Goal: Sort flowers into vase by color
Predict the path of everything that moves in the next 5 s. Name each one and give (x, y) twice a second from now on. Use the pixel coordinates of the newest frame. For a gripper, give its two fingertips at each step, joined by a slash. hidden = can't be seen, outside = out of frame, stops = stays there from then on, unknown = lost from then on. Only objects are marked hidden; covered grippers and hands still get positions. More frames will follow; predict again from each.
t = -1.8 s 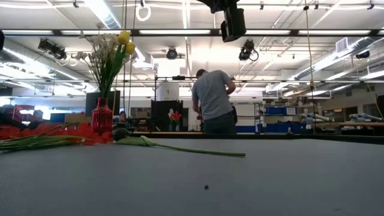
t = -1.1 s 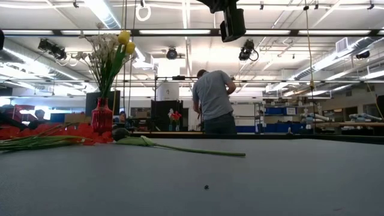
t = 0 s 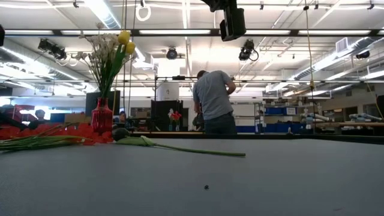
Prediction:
bunch of red flowers: (57, 136) (57, 136) (57, 136) (57, 136) (57, 136) (57, 136) (58, 136) (58, 136) (59, 136) (81, 99) (108, 52)
robot's left gripper: outside outside outside (57, 36)/(56, 31) (89, 63)/(94, 51) (65, 79)/(73, 70) (41, 104)/(57, 99) (15, 138)/(37, 134) (16, 154)/(35, 149) (32, 144)/(33, 144) (77, 78)/(77, 77)
robot's right gripper: outside outside (176, 38)/(185, 54) (187, 74)/(192, 85) (176, 103)/(180, 109) (147, 124)/(153, 128) (161, 127)/(168, 130) (179, 121)/(184, 124) (183, 121)/(188, 123) (192, 125)/(196, 127) (216, 131)/(221, 136)

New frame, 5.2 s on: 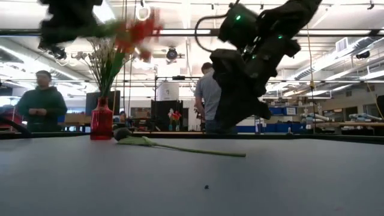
robot's left gripper: (99, 40)/(99, 39) outside outside outside outside outside outside outside outside outside outside
robot's right gripper: (216, 123)/(222, 130) (208, 103)/(219, 114) (237, 80)/(252, 97) (240, 46)/(255, 64) (235, 34)/(249, 53) (233, 33)/(247, 52) (230, 27)/(244, 46) (226, 34)/(240, 52) (220, 37)/(234, 55) (218, 34)/(232, 52) (217, 31)/(230, 49)

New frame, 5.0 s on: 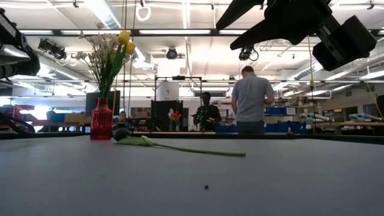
robot's right gripper: (217, 31)/(230, 49) (217, 30)/(230, 48) (216, 30)/(230, 48) (216, 29)/(230, 48) (216, 30)/(230, 48) (207, 39)/(221, 57) (206, 41)/(219, 58) (205, 42)/(218, 60) stops

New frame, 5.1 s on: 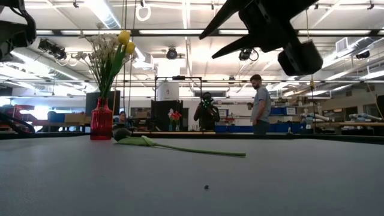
dark tulip with green stem: (164, 145) (164, 145) (164, 145) (164, 145) (164, 145) (164, 144) (167, 133) (173, 82) (179, 25) (188, 9) (195, 7)
robot's left gripper: outside outside outside outside (102, 21)/(107, 9) (110, 55)/(119, 46) (124, 58)/(132, 49) (126, 44)/(133, 35) (145, 15)/outside (155, 1)/outside outside
robot's right gripper: (200, 41)/(212, 59) (188, 42)/(198, 60) (182, 65)/(188, 77) (171, 99)/(179, 109) (159, 134)/(169, 137) (164, 158)/(172, 156) (172, 155)/(172, 155) (175, 87)/(175, 87) (169, 18)/(169, 18) outside outside

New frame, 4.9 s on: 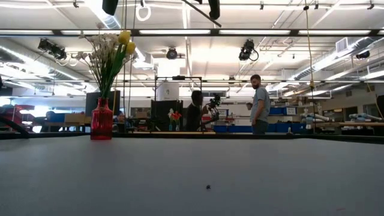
dark tulip with green stem: (195, 8) (196, 2) (168, 26) (164, 29) (149, 16) hidden hidden hidden hidden hidden hidden
robot's right gripper: outside outside outside/(168, 8) outside/(168, 9) outside/(167, 10) outside/(166, 9) outside/(170, 10) outside/(178, 4) outside/(182, 2) stops

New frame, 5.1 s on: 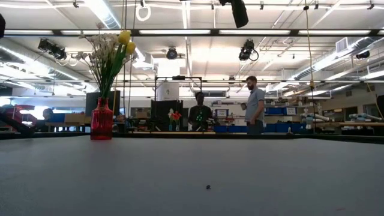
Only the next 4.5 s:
robot's right gripper: outside/(180, 0) outside/(180, 0) outside outside outside outside outside/(176, 1) outside outside outside

